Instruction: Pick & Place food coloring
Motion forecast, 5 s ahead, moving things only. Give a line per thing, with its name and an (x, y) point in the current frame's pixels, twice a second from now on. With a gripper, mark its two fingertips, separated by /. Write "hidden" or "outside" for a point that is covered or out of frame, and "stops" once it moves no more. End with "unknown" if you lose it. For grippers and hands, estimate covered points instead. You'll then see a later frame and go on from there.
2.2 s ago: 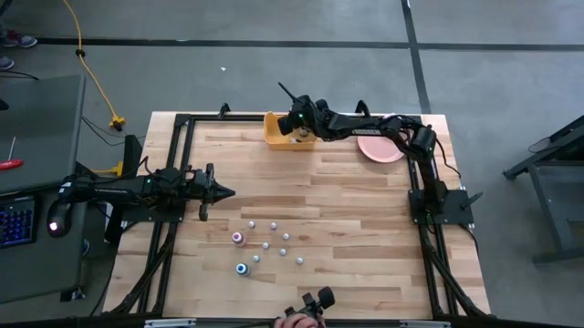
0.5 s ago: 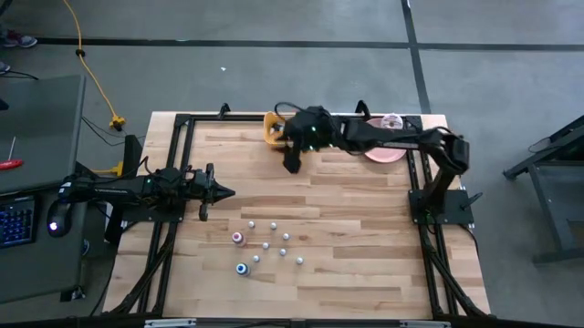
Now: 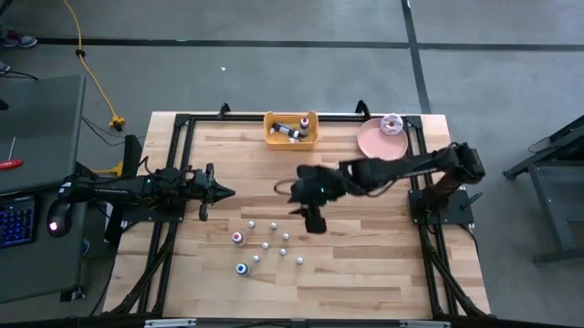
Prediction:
right gripper: (287, 202)/(289, 214) (304, 231)/(308, 242) (297, 249)/(302, 260) (297, 252)/(302, 262) (297, 256)/(302, 263) (297, 257)/(301, 264) (293, 237)/(295, 242) (285, 201)/(286, 207) (287, 154)/(285, 159) (290, 129)/(287, 134) (285, 127)/(282, 132)

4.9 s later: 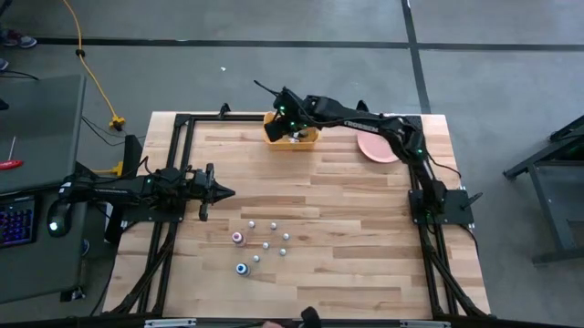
right gripper: (287, 127)/(284, 131) (280, 130)/(277, 135) (276, 134)/(274, 138) (276, 132)/(273, 138) (276, 130)/(272, 138) (278, 141)/(274, 150) (283, 171)/(283, 180) (288, 200)/(291, 210) (288, 220)/(293, 230) (286, 229)/(290, 239) (285, 231)/(289, 240)

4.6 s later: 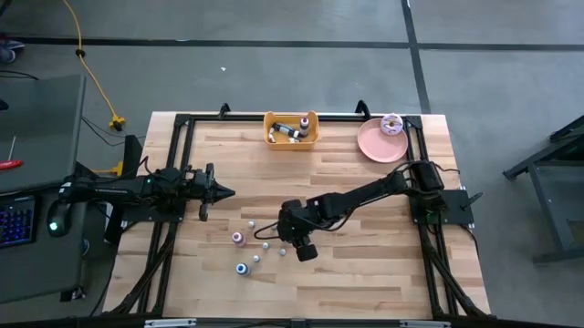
right gripper: (286, 230)/(290, 240) (285, 231)/(289, 240) (285, 232)/(288, 240) (285, 234)/(287, 240) (285, 234)/(287, 240) (282, 230)/(283, 235) (285, 205)/(285, 210) (293, 154)/(291, 159) (291, 133)/(288, 137) (282, 131)/(279, 135) (280, 130)/(276, 136)

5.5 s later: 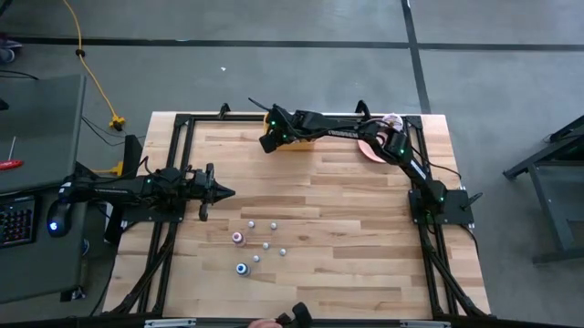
right gripper: (281, 128)/(276, 138) (284, 123)/(278, 132) (277, 145)/(274, 155) (277, 177)/(277, 188) (275, 204)/(278, 215) (273, 215)/(276, 225) (272, 221)/(275, 230) (273, 222)/(275, 229) (273, 221)/(274, 227) (273, 216)/(274, 222) (274, 204)/(275, 210)

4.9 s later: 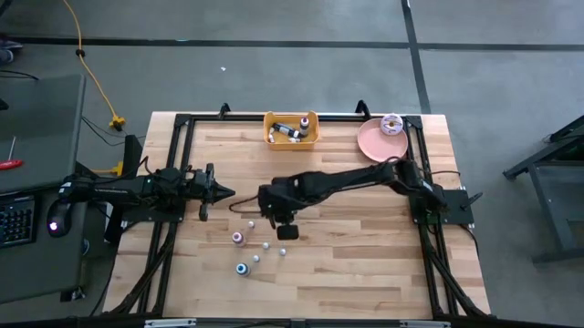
right gripper: (273, 212)/(274, 218) (279, 173)/(278, 178) (283, 141)/(281, 146) (281, 132)/(279, 136) (280, 133)/(277, 138) (280, 133)/(277, 140) (281, 133)/(277, 141) (279, 133)/(274, 142) (272, 144)/(268, 153) (268, 176)/(267, 187) (277, 218)/(279, 229)

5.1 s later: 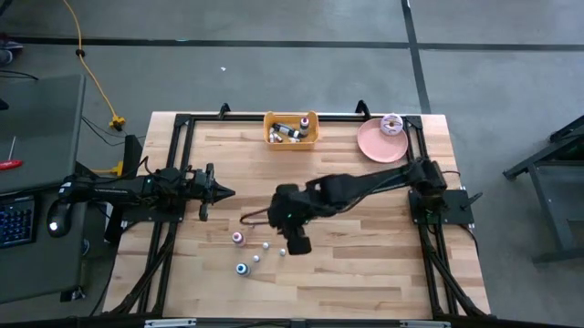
right gripper: (278, 223)/(281, 234) (279, 237)/(284, 247) (280, 246)/(286, 255) stops

